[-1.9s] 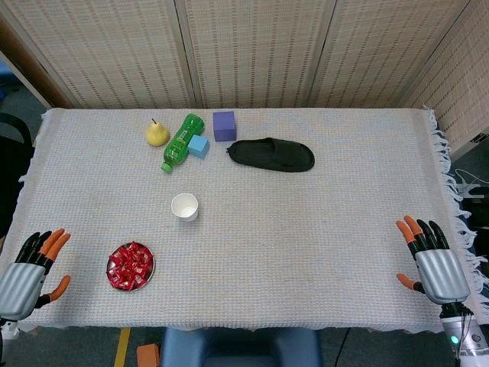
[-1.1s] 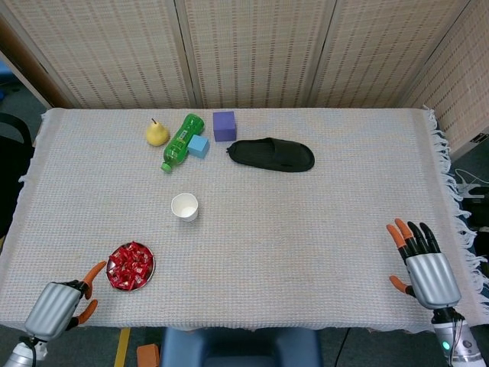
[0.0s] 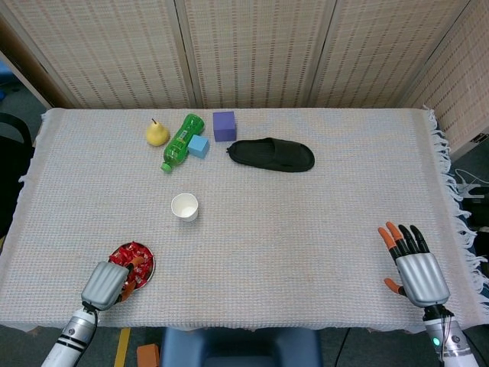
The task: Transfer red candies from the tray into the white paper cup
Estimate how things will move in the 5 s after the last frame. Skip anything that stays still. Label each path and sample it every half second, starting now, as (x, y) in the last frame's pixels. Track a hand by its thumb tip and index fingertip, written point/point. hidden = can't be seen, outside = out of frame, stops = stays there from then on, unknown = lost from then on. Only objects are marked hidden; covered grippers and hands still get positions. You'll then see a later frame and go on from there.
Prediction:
red wrapped candy: (136, 272) (136, 272) (136, 272) (136, 272) (143, 261) (183, 237) (201, 219) (201, 210) (195, 204) hidden (187, 213)
left robot hand: (134, 282)/(142, 259) (138, 279)/(144, 261) (140, 278)/(144, 263) (138, 278)/(141, 264) (145, 265)/(148, 252) (184, 239)/(189, 226) (203, 221)/(208, 208) (203, 213)/(208, 200) (198, 206)/(202, 194) (194, 208)/(204, 189) (166, 236)/(177, 213)
right robot hand: (385, 280)/(379, 228) (385, 281)/(377, 230) (384, 282)/(376, 231) (384, 283)/(376, 232) (385, 282)/(377, 231) (389, 276)/(385, 225) (392, 275)/(388, 223) (394, 274)/(392, 223) (395, 274)/(393, 222) (394, 275)/(391, 223) (386, 277)/(382, 225)

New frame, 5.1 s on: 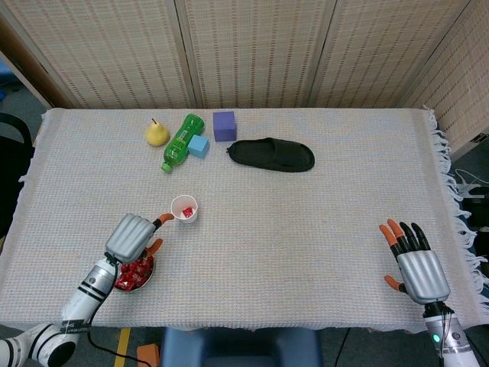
red wrapped candy: hidden (120, 269) (120, 269) (120, 269) (123, 269) (125, 269) (125, 267) (136, 252) (174, 221) (189, 205) (191, 206)
left robot hand: (161, 240)/(173, 217) (121, 273)/(131, 245) (116, 278)/(126, 249) (118, 278)/(125, 256) (122, 276)/(128, 261) (125, 275)/(131, 262) (126, 273)/(130, 260) (138, 256)/(141, 244) (175, 224)/(180, 214) (190, 209)/(194, 197) (190, 209)/(200, 192)
right robot hand: (385, 277)/(380, 226) (369, 287)/(358, 238) (361, 289)/(352, 242) (362, 293)/(350, 245) (363, 293)/(350, 245) (364, 293)/(351, 244) (364, 292)/(351, 243) (366, 289)/(354, 239) (370, 283)/(360, 233) (372, 281)/(364, 231) (374, 281)/(365, 230)

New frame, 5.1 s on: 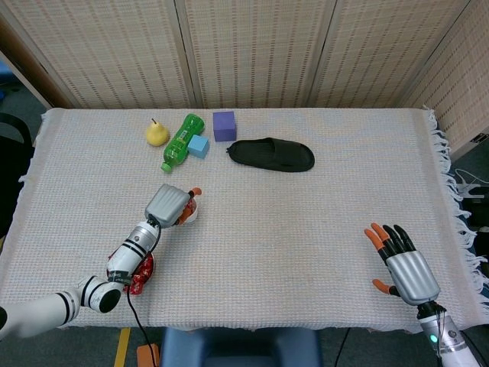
red wrapped candy: hidden hidden hidden (134, 261) (135, 261) (135, 262) (133, 259) (132, 253) (155, 225) (180, 211) (189, 205)
left robot hand: (190, 209)/(200, 192) (178, 227)/(189, 206) (148, 266)/(162, 238) (138, 271)/(148, 247) (138, 268)/(144, 252) (138, 269)/(141, 254) (135, 264)/(139, 253) (135, 258)/(138, 247) (158, 229)/(161, 218) (183, 214)/(187, 204) (191, 208)/(195, 198)
right robot hand: (374, 281)/(365, 230) (371, 283)/(362, 232) (368, 286)/(357, 236) (367, 286)/(355, 237) (367, 286)/(355, 236) (367, 287)/(355, 237) (367, 287)/(355, 237) (367, 286)/(356, 237) (369, 283)/(358, 233) (372, 280)/(364, 230) (374, 278)/(366, 227)

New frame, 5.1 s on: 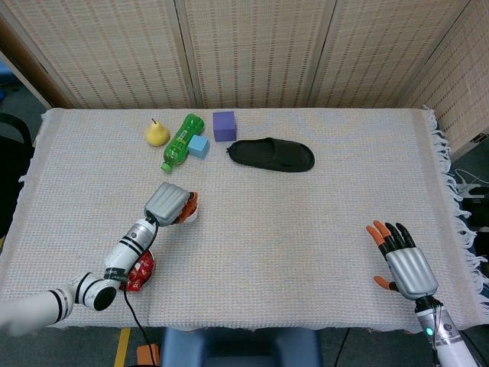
left robot hand: (192, 206)/(196, 196) (189, 209)/(198, 194) (175, 230)/(188, 205) (144, 268)/(159, 238) (130, 284)/(145, 254) (130, 285)/(143, 259) (133, 282)/(144, 259) (137, 279)/(144, 259) (139, 280)/(148, 260) (141, 279)/(147, 260) (142, 278)/(146, 260)
right robot hand: (374, 278)/(367, 227) (374, 278)/(367, 227) (372, 281)/(363, 230) (365, 288)/(354, 238) (361, 294)/(348, 246) (361, 294)/(347, 246) stops

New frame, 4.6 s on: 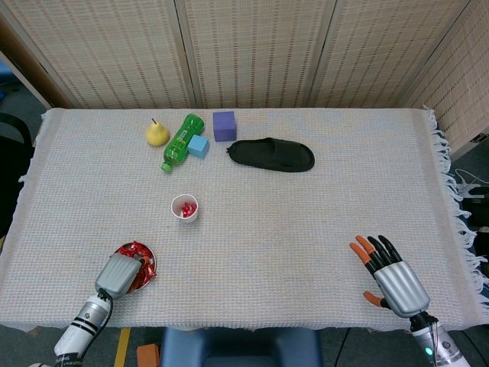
red wrapped candy: (142, 273) (142, 273) (142, 272) (142, 272) (140, 269) (144, 254) (170, 221) (185, 210) (187, 208) (184, 206) (182, 205)
red wrapped candy: (151, 270) (156, 266) (161, 263) stops
left robot hand: (142, 278)/(147, 260) (143, 277)/(146, 260) (143, 277)/(146, 261) (143, 277)/(147, 264) (142, 274)/(146, 260) (146, 260)/(149, 240) (172, 227)/(175, 206) (186, 215)/(191, 196) (188, 213)/(193, 194) (187, 213)/(199, 186) (186, 212)/(197, 183)
right robot hand: (364, 292)/(351, 244) (364, 292)/(351, 244) (364, 292)/(351, 244) (364, 292)/(351, 244) (365, 292)/(351, 243) (366, 289)/(353, 240) (369, 282)/(358, 232) (371, 280)/(362, 229) stops

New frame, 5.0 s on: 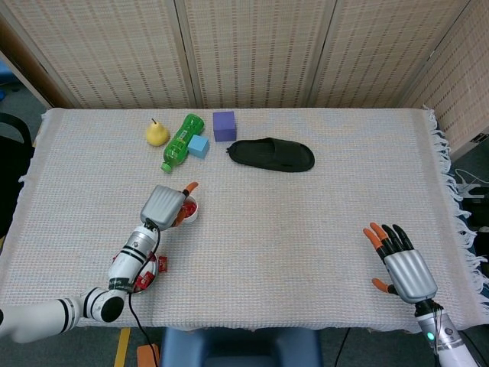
red wrapped candy: (162, 264) (162, 264) (162, 264) (162, 264) (161, 264) (160, 263) (159, 263) (161, 252) (174, 219) (190, 204) (190, 205)
left robot hand: (186, 212)/(197, 183) (168, 239)/(182, 207) (154, 274)/(167, 246) (160, 281)/(173, 254) (161, 275)/(169, 252) (162, 270)/(166, 252) (161, 268)/(164, 254) (162, 256)/(165, 243) (173, 225)/(179, 211) (189, 208)/(195, 193) (187, 209)/(197, 188)
right robot hand: (373, 280)/(364, 229) (369, 285)/(358, 235) (364, 291)/(351, 242) (365, 291)/(351, 242) (366, 290)/(352, 241) (366, 290)/(353, 241) (366, 291)/(353, 242) (366, 290)/(353, 241) (368, 285)/(357, 236) (371, 280)/(362, 230) (372, 281)/(362, 230)

